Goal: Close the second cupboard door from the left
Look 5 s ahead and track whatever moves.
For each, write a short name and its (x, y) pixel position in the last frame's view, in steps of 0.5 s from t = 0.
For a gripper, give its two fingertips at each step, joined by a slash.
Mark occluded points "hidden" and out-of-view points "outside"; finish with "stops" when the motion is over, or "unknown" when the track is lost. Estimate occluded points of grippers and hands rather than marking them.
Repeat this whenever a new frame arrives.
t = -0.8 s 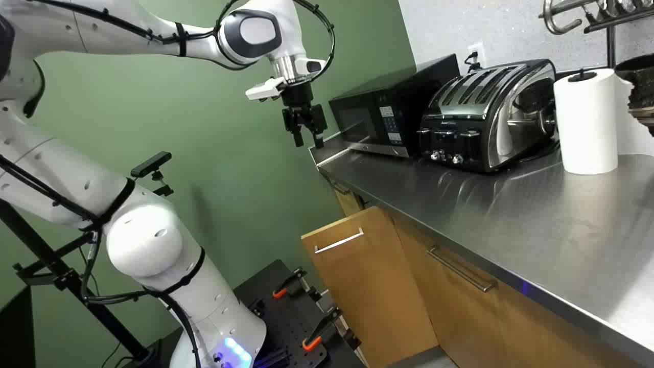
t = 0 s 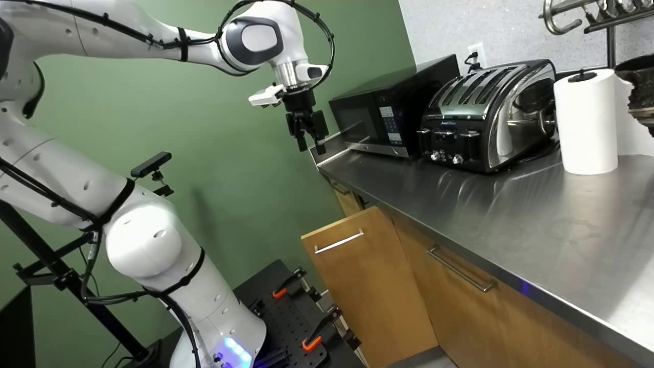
wooden cupboard door with metal handle: (372, 287) (372, 287) (372, 287) (372, 287) (372, 287) (372, 287) (372, 287) (372, 286) (373, 277) (376, 269) (380, 265)
gripper: (322, 153)/(305, 150) (327, 198)/(318, 184) (327, 204)/(319, 189) (328, 220)/(328, 206) (331, 226)/(332, 224) (329, 236)/(329, 236) (328, 236)/(329, 236) (331, 234)/(331, 234) (330, 228)/(330, 228) (339, 216)/(339, 216) (345, 206)/(345, 206)

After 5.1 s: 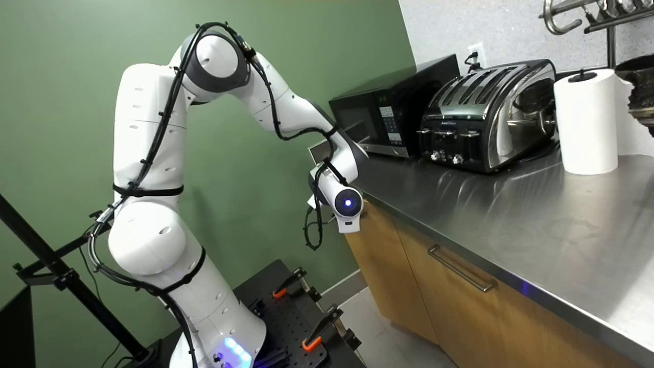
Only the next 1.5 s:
gripper: (345, 207)/(345, 206) (348, 204)/(348, 204) (342, 201)/(342, 201) (328, 205)/(328, 204)

